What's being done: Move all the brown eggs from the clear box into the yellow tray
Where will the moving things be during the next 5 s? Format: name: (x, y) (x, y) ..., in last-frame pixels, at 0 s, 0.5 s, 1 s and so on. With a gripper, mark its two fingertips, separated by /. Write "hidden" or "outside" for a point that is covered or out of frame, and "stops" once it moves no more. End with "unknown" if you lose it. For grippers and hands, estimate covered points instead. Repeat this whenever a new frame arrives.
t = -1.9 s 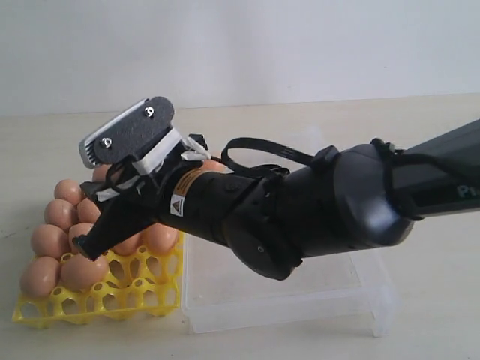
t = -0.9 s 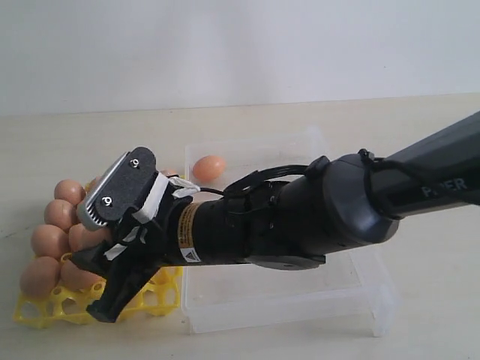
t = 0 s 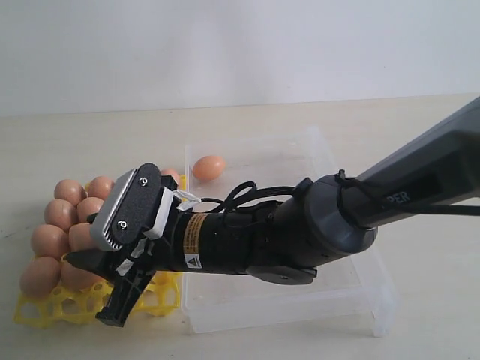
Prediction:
robot's right gripper: (74, 258)/(94, 221) (98, 267)/(116, 231) (94, 265)/(113, 229) (85, 263)/(106, 228) (82, 265)/(108, 226) (74, 252)/(105, 212) (176, 153)/(204, 139) (240, 109)/(240, 108) (211, 142)/(240, 135) (203, 152)/(236, 155) (196, 142)/(227, 148)

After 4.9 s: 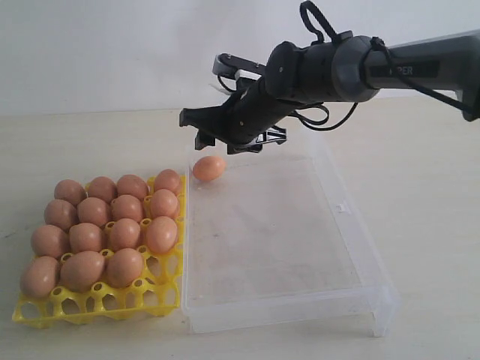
brown egg: (209, 168) (209, 168) (210, 168) (209, 168) (208, 168) (209, 167) (216, 157) (217, 162) (211, 203) (189, 224) (163, 245)
robot's right gripper: (199, 145)/(230, 151) (195, 148)/(226, 154) (206, 164)/(235, 170) (196, 159)/(227, 168) (196, 163)/(225, 173) (194, 169)/(222, 175) (201, 157)/(230, 154) (204, 167)/(234, 157) (200, 213)/(227, 189) (177, 240)/(203, 206) (148, 262)/(173, 225)

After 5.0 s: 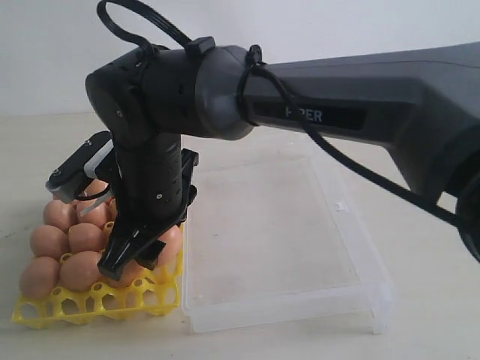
brown egg: (163, 245) (163, 252) (163, 252) (162, 253) (161, 259) (159, 265) stops
robot's right gripper: (148, 262)/(173, 225) (150, 268)/(173, 231) (150, 268)/(173, 231) (150, 268)/(172, 231) (142, 275)/(167, 237) (140, 260)/(169, 220) (152, 180)/(180, 145) (199, 109)/(199, 108) (273, 107)/(274, 107) outside outside

